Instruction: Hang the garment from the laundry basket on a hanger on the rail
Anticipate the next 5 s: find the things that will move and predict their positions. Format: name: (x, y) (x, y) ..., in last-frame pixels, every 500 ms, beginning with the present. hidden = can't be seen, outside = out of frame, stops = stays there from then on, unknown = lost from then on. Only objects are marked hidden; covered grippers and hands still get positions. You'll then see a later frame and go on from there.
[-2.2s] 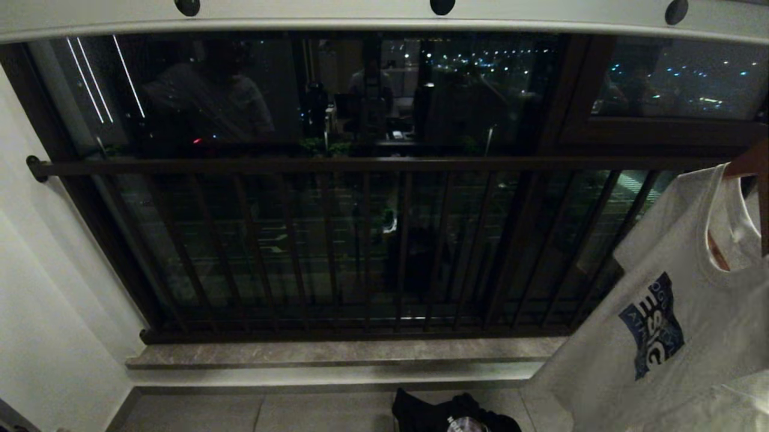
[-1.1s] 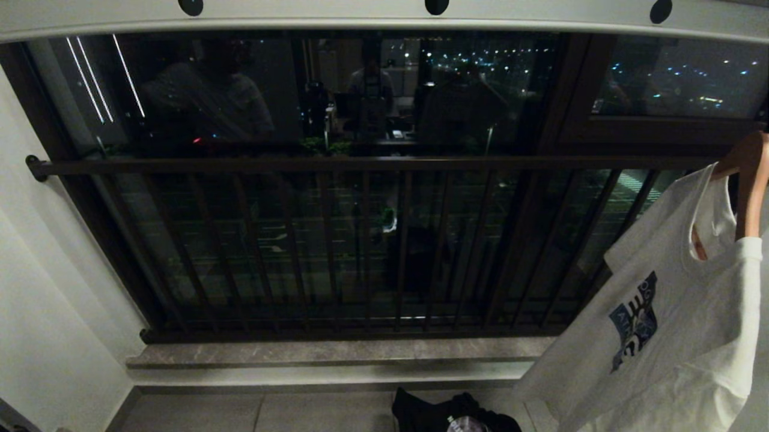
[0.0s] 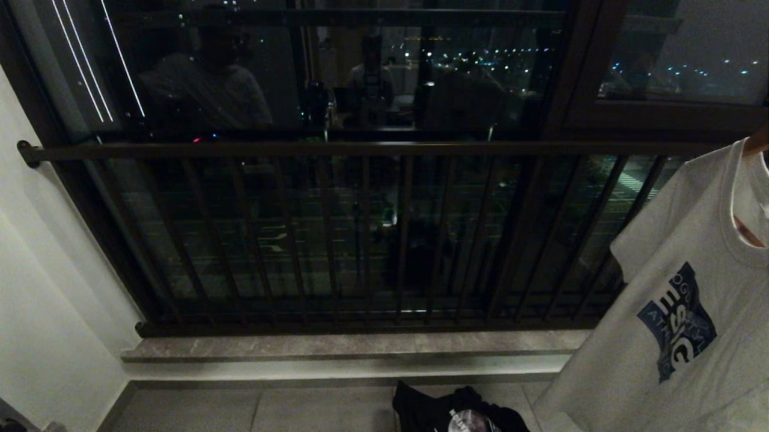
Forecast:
black printed T-shirt: (464, 421) (467, 419) (472, 415) (479, 410) (486, 403) (495, 395) (502, 384) (506, 379) (511, 372) (518, 362) (526, 354)
wooden hanger: hidden hidden hidden (416, 431) (421, 430) (425, 426) (429, 416) (431, 412) (432, 407) (434, 403) (438, 401)

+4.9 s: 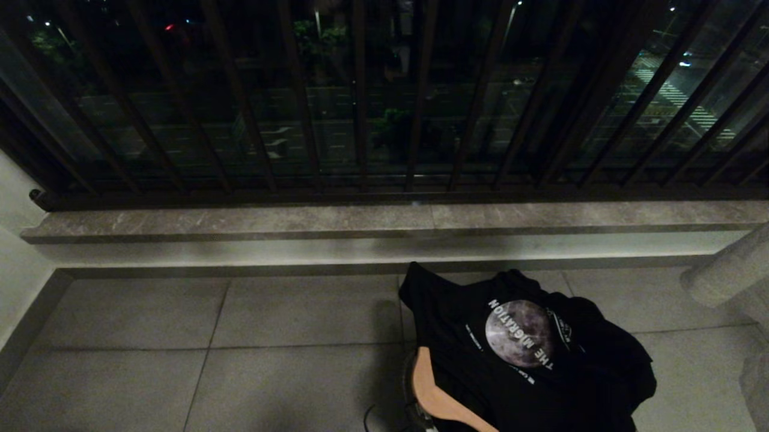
black printed T-shirt: (525, 355) (535, 349) (542, 346) (542, 346) (542, 346) (542, 346) (542, 346) (542, 346) (544, 344) (554, 339) (589, 317)
wooden hanger: (437, 401) (440, 400) (442, 401) (442, 401) (442, 401) (442, 401) (442, 401) (442, 401) (445, 389) (469, 346) (543, 282)
robot's right gripper: outside outside outside (581, 398) (522, 385) (521, 427) outside (496, 417) (495, 422) (517, 377) (577, 326)

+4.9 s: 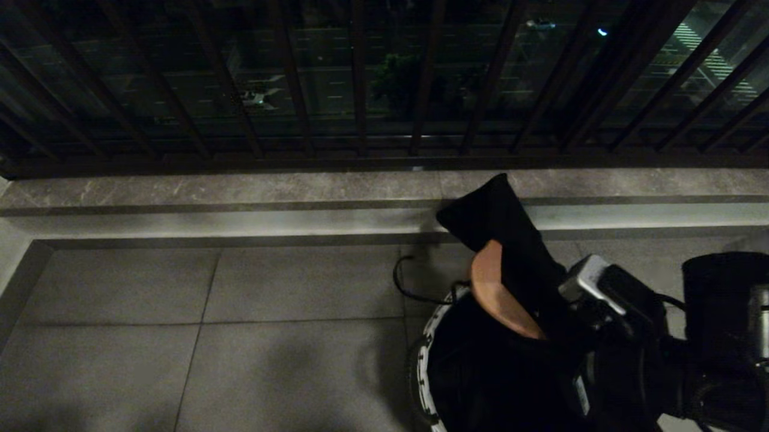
black printed T-shirt: (574, 330) (630, 281) (673, 262) (691, 304) (699, 342) (707, 367) (716, 383) (721, 388) (721, 408) (720, 424) (716, 429)
wooden hanger: (501, 306) (660, 216) hidden hidden hidden hidden hidden (764, 394) stops
robot's right gripper: (558, 339) (686, 280) outside stops

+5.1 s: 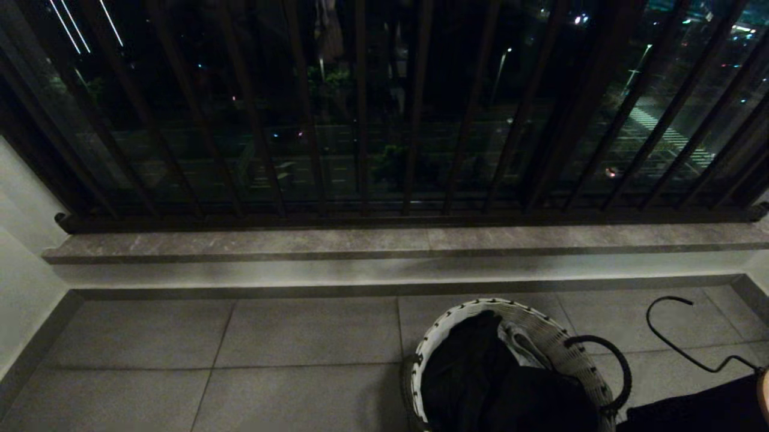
black printed T-shirt: (715, 430) hidden hidden hidden hidden hidden hidden hidden (706, 348) (711, 330) (716, 312)
wooden hanger: (764, 394) (764, 394) (764, 394) (764, 394) (764, 394) (764, 394) (767, 365) (767, 314) (751, 426) hidden hidden

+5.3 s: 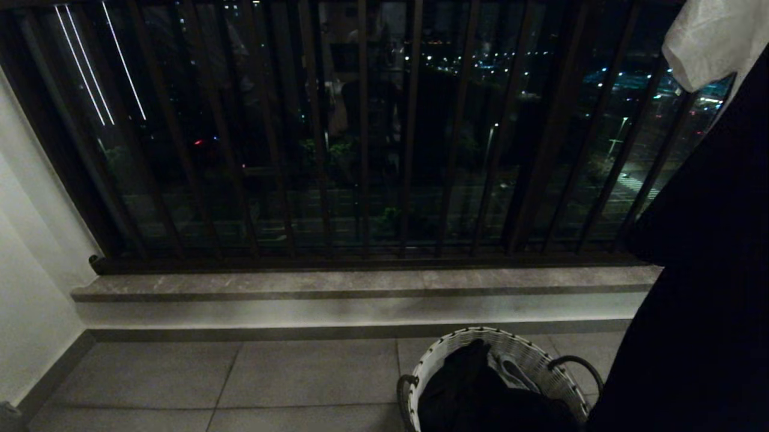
black printed T-shirt: (719, 300) (706, 287) (706, 281) (706, 278) (706, 276) (709, 276) (708, 275) (713, 276) (710, 276) (705, 276) (702, 276)

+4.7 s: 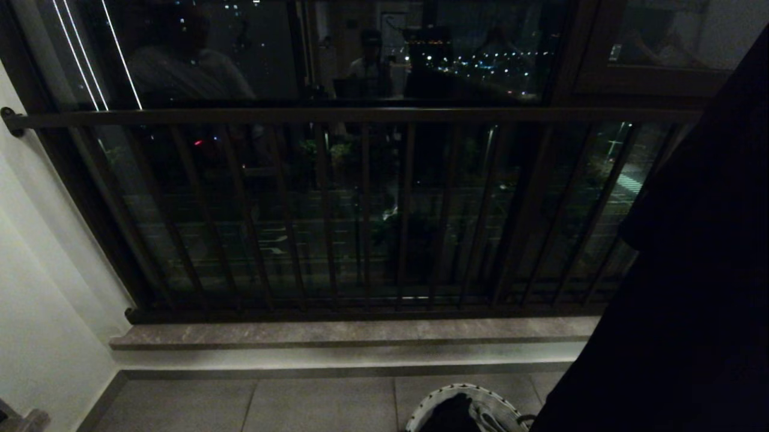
black printed T-shirt: (703, 276) (701, 275) (694, 264) (651, 249) (632, 251) (618, 258) (613, 258) (617, 251) (621, 243) (603, 248) (589, 250)
wooden hanger: hidden hidden hidden hidden hidden hidden (703, 42) (693, 47) (669, 46) (623, 51) (598, 53)
robot's right gripper: outside outside outside outside outside (763, 110) outside outside (708, 53) (652, 60) (635, 63)

